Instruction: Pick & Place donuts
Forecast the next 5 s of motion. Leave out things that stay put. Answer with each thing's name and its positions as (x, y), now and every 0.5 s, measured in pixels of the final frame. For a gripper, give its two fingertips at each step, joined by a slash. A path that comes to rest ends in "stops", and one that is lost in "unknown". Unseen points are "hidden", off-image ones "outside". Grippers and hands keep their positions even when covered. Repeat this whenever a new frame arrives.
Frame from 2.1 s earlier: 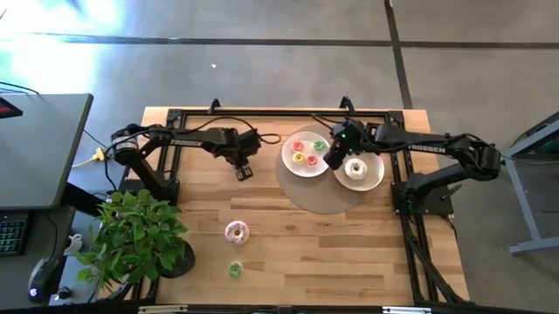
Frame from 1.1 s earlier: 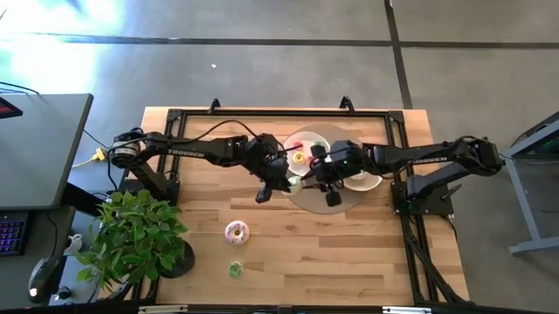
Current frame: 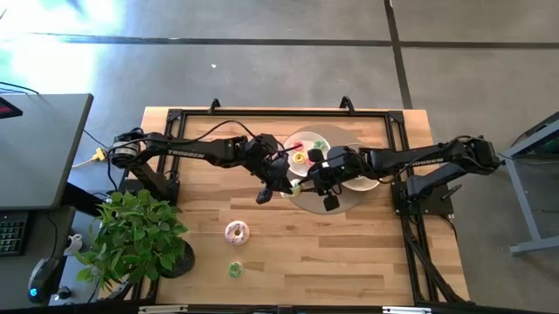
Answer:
white donut with green stripes: (291, 188) (293, 186) (296, 182) hidden hidden hidden (362, 155) stops
pink donut with purple stripes: (237, 232) (237, 232) (237, 232) (237, 232) (237, 232) (237, 232) (237, 232) (237, 232) (237, 232) (237, 231) (260, 219)
robot's left gripper: (294, 190)/(294, 192) (297, 187)/(296, 189) (297, 183)/(296, 186) (300, 165)/(299, 177) (292, 166)/(292, 178) (291, 166)/(290, 178) (268, 156)/(268, 168) (242, 141)/(243, 154) (238, 145)/(240, 157) stops
robot's right gripper: (300, 191)/(298, 185) (299, 188)/(299, 187) (304, 187)/(304, 187) (317, 176)/(317, 176) (351, 152)/(351, 152) (363, 155)/(365, 154) (354, 160)/(359, 155) (289, 177)/(292, 168) (249, 212)/(250, 203) (238, 229)/(238, 222) (242, 225)/(242, 224)

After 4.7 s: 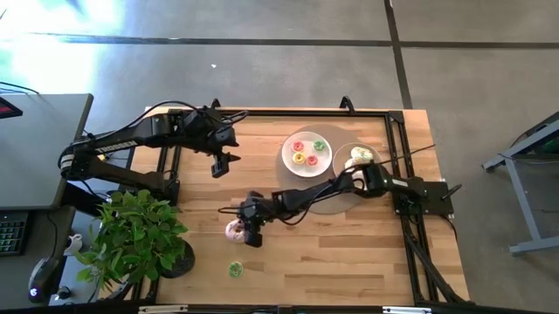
pink donut with purple stripes: (237, 231) (275, 210) (314, 190) (353, 169) (348, 168) hidden (346, 169) stops
robot's right gripper: (239, 227)/(240, 223) (250, 212)/(250, 212) (329, 170)/(330, 169) (360, 165)/(360, 164) (347, 165)/(350, 162) (336, 161)/(341, 155) (272, 197)/(273, 189) (239, 243)/(237, 235) (236, 265)/(234, 258) (237, 269)/(235, 262) (235, 271)/(235, 270)

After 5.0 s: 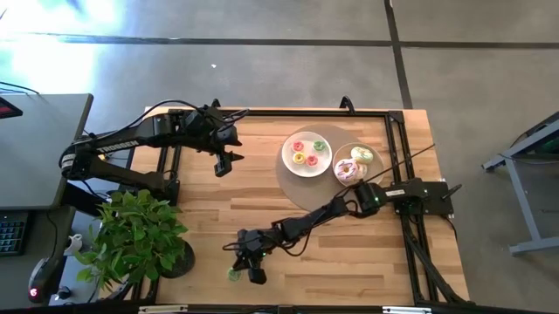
small green donut: (234, 274) (236, 251) hidden hidden hidden hidden hidden (309, 169) stops
robot's left gripper: (241, 145)/(243, 157) (241, 145)/(243, 157) (239, 148)/(241, 160) (239, 148)/(240, 160) (239, 148)/(240, 160) (238, 148)/(240, 160) (211, 145)/(213, 157) (187, 153)/(187, 166) (213, 162)/(212, 174) (223, 168)/(223, 179) (224, 169)/(224, 178)
robot's right gripper: (235, 271)/(235, 270) (232, 257)/(232, 257) (299, 174)/(299, 174) (311, 158)/(311, 158) (304, 163)/(304, 162) (309, 164)/(311, 159) (331, 145)/(336, 139) (338, 162)/(342, 155) (345, 176)/(347, 169) (355, 180)/(355, 173) (354, 179)/(355, 172)

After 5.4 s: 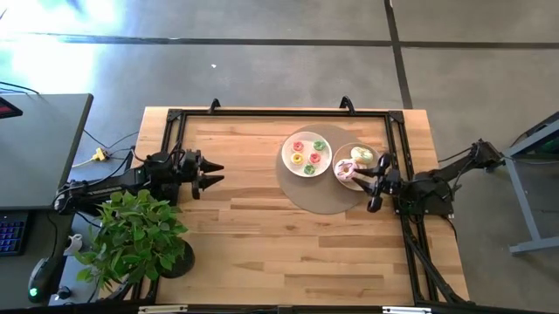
robot's right gripper: (352, 178)/(354, 171) (350, 181)/(352, 174) (349, 189)/(350, 182) stops

